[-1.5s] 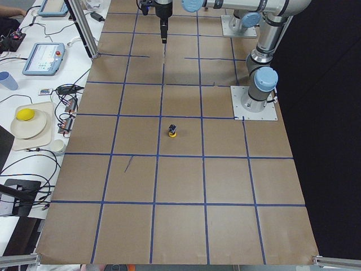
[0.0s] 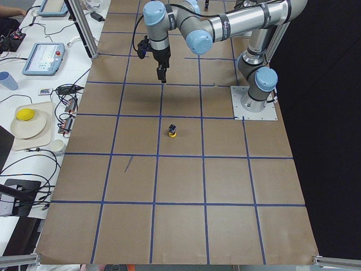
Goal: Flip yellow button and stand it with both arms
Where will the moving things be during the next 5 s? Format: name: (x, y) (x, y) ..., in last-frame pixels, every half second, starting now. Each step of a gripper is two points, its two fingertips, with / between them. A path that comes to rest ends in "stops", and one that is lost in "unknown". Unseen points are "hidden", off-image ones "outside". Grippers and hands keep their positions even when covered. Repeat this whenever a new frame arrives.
yellow button with black body: (172, 131) (172, 131) (172, 131) (172, 131) (172, 131) (173, 130) (174, 126) (171, 107) hidden hidden hidden
robot's left gripper: (165, 82)/(167, 68) (159, 112)/(164, 98) (162, 131)/(169, 118) (166, 135)/(174, 123) (167, 137)/(175, 126) (168, 135)/(174, 127) (171, 129)/(174, 124) (168, 109)/(171, 102) (161, 65)/(163, 57) (158, 21)/(159, 13) outside

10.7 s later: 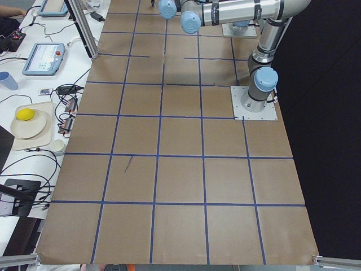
robot's left gripper: outside outside outside outside (168, 27)/(166, 9) (167, 53)/(166, 39) (166, 54)/(165, 44) (165, 54)/(164, 43) (164, 53)/(164, 42) stops
robot's right gripper: outside outside outside outside outside (175, 3)/(175, 1) (173, 1)/outside outside outside (173, 1)/outside (174, 3)/outside

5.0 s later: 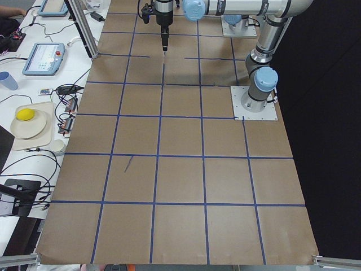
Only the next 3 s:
robot's right gripper: (174, 3)/outside (172, 2)/outside outside outside outside stops

